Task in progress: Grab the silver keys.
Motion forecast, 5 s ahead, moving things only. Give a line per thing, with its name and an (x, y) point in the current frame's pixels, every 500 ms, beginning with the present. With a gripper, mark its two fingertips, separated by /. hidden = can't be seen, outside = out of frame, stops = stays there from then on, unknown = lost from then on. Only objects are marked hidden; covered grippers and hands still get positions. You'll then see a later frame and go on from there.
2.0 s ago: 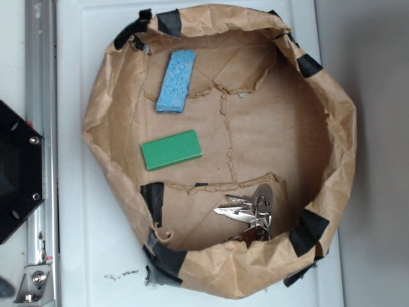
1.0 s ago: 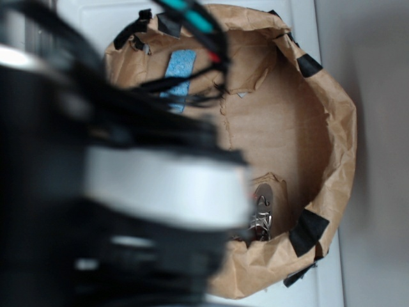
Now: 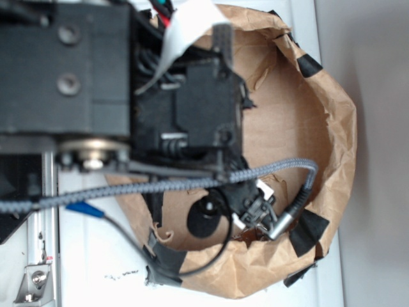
silver keys: (249, 216) (249, 216) (249, 216) (249, 216) (246, 216) (243, 216) (240, 216) hidden (235, 216) stops
black robot gripper: (185, 163)/(233, 129) (222, 159)/(263, 128) (227, 157)/(263, 129) (221, 202)/(255, 178) (222, 206)/(250, 186) (223, 210)/(246, 195) (224, 214)/(242, 203) (240, 209)/(254, 199) (268, 146)/(282, 138) (215, 135)/(256, 113) (189, 142)/(243, 110)

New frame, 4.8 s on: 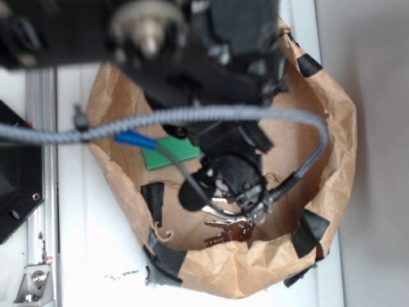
silver keys: (235, 216) (235, 216) (235, 216) (235, 216) (235, 216) (235, 216) (235, 216) (231, 217) (227, 219) stops
black robot gripper: (180, 133)/(240, 102) (201, 154)/(248, 123) (217, 174)/(257, 148) (225, 201)/(264, 176) (235, 216)/(274, 191) (235, 220)/(273, 195) (224, 219)/(260, 194) (215, 218)/(246, 196) (213, 216)/(237, 200) (222, 214)/(237, 204) (228, 205)/(241, 197)

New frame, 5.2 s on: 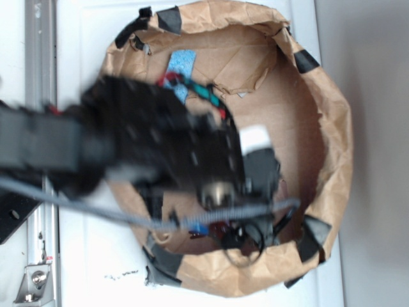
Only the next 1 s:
silver keys: (225, 219) (227, 135) (231, 158)
black robot gripper: (230, 201)/(243, 194) (226, 128)/(239, 121) (231, 152)/(244, 145)

